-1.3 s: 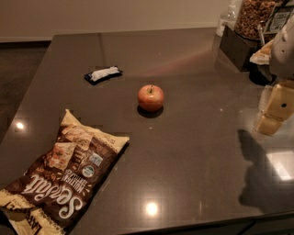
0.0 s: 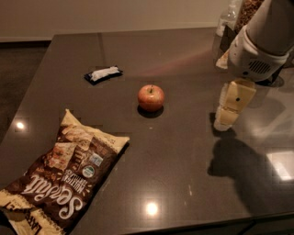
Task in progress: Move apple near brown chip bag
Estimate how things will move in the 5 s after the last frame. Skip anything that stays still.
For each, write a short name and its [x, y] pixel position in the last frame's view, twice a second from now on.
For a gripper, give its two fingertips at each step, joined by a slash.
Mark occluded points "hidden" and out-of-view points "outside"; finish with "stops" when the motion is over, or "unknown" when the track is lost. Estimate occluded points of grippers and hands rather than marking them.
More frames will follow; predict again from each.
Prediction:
red apple: [151, 98] [151, 98] [151, 98] [151, 98] [151, 98] [151, 98] [153, 98] [155, 100] [150, 110] [145, 121] [143, 127]
robot gripper: [220, 128]/[218, 65] [196, 125]/[195, 68] [172, 125]/[170, 71] [154, 125]/[150, 74] [151, 123]/[147, 74] [150, 114]/[146, 82] [153, 110]/[148, 85] [155, 111]/[150, 87] [153, 122]/[144, 96] [148, 133]/[139, 106] [146, 140]/[136, 112]

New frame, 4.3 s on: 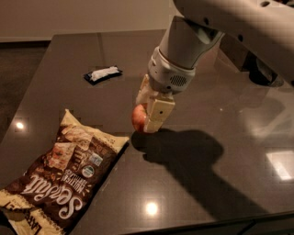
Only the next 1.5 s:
red apple: [146, 118] [143, 125] [141, 131] [139, 135]
robot gripper: [149, 131]/[140, 104] [147, 138]/[137, 110] [144, 144]/[133, 117] [142, 149]/[131, 121]

